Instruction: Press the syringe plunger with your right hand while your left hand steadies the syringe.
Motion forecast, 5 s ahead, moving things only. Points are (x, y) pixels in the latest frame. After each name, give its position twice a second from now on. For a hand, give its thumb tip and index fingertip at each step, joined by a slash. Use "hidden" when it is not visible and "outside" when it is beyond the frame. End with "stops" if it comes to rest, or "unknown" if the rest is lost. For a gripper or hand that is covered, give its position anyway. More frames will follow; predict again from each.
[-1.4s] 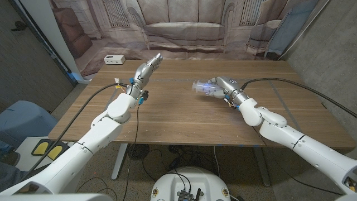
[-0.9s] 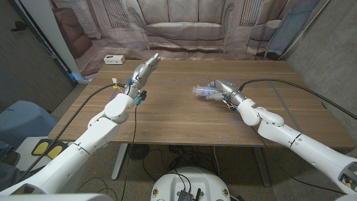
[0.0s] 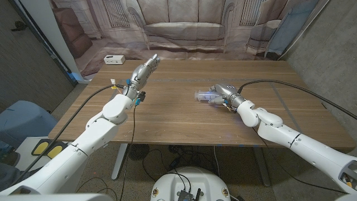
right hand: (208, 102)/(210, 90) (209, 104)/(210, 92) (209, 106)/(210, 93) (209, 106)/(211, 94) (209, 105)/(210, 93) (209, 105)/(209, 93) (209, 105)/(207, 92) (207, 104)/(207, 90) (204, 100)/(207, 87) (203, 93)/(207, 82) (204, 86)/(210, 76)

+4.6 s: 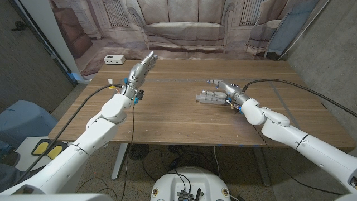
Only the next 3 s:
left hand: (152, 51)/(156, 56) (154, 51)/(158, 56) (149, 51)/(153, 56) (145, 51)/(151, 56) (141, 50)/(148, 55) (139, 49)/(146, 54) (137, 52)/(144, 58)
right hand: (202, 92)/(207, 82) (204, 85)/(210, 75) (207, 74)/(213, 67) (214, 66)/(216, 63) (223, 58)/(220, 59) (229, 57)/(222, 61) (235, 59)/(226, 64)

